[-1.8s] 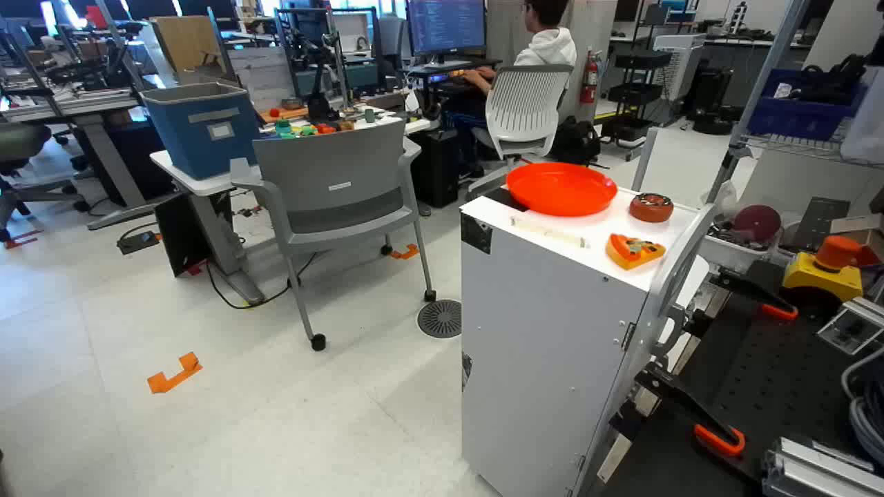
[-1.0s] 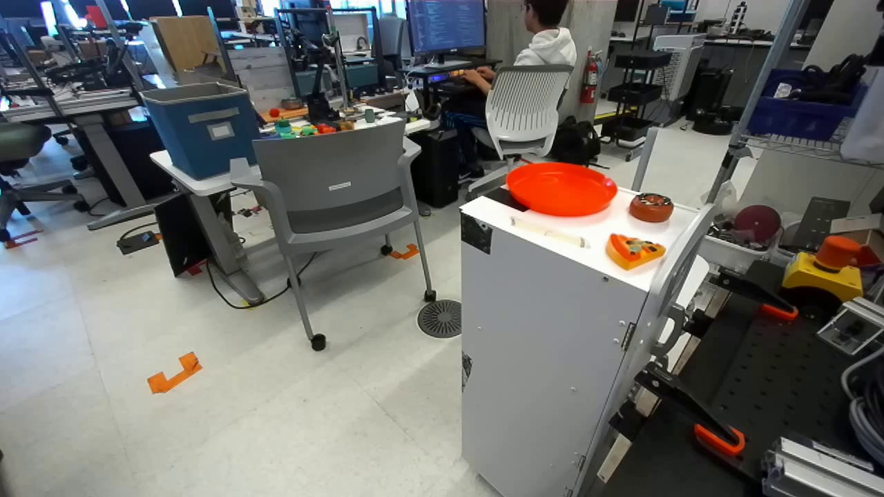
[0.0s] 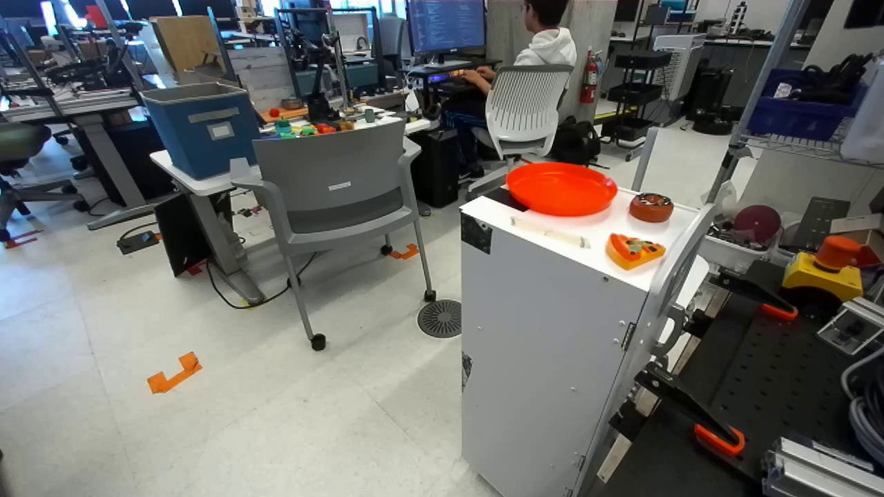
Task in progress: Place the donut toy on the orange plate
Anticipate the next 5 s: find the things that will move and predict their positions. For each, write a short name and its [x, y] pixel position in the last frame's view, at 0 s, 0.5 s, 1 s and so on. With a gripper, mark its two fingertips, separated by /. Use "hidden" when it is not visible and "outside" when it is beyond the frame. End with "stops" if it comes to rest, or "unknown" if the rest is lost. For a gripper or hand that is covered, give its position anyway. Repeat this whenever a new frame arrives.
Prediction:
gripper: outside/[864, 28] [819, 27]/[787, 27] [775, 47]/[734, 60] [765, 76]/[729, 93] [749, 87]/[718, 104] [741, 99]/[719, 115] [735, 111]/[718, 128] [735, 118]/[723, 135] [737, 121]/[726, 138] [727, 122]/[713, 136] [709, 122]/[690, 136]

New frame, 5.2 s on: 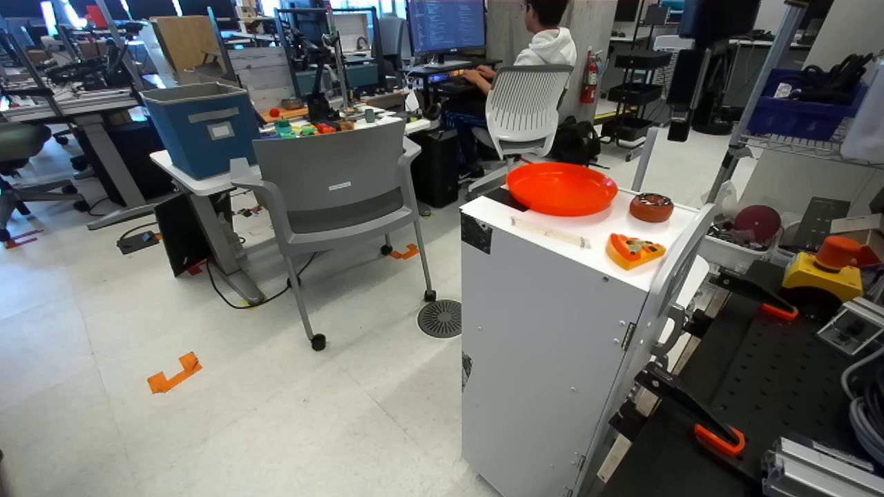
gripper: [700, 127]/[679, 141] [682, 138]/[658, 152] [677, 153]/[654, 169] [678, 166]/[656, 183] [677, 176]/[655, 194] [669, 184]/[647, 202] [668, 187]/[646, 205] [672, 190]/[652, 210] [672, 190]/[653, 210] [673, 190]/[655, 210] [671, 197]/[659, 210]

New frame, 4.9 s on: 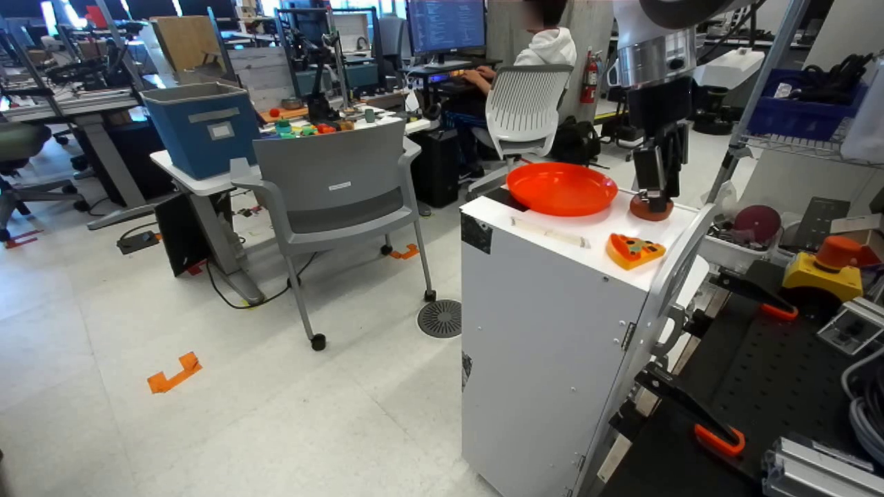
chocolate donut toy: [651, 206] [651, 206] [650, 204] [650, 191] [646, 176] [642, 157] [630, 136] [617, 125] [611, 132] [616, 140] [618, 149]
gripper: [671, 197]/[659, 211] [671, 197]/[659, 210] [671, 195]/[659, 209] [670, 182]/[659, 195] [667, 167]/[655, 180] [664, 146]/[650, 158] [653, 127]/[637, 137] [636, 112]/[617, 121] [635, 124]/[615, 133] [637, 132]/[618, 141] [641, 133]/[622, 142]

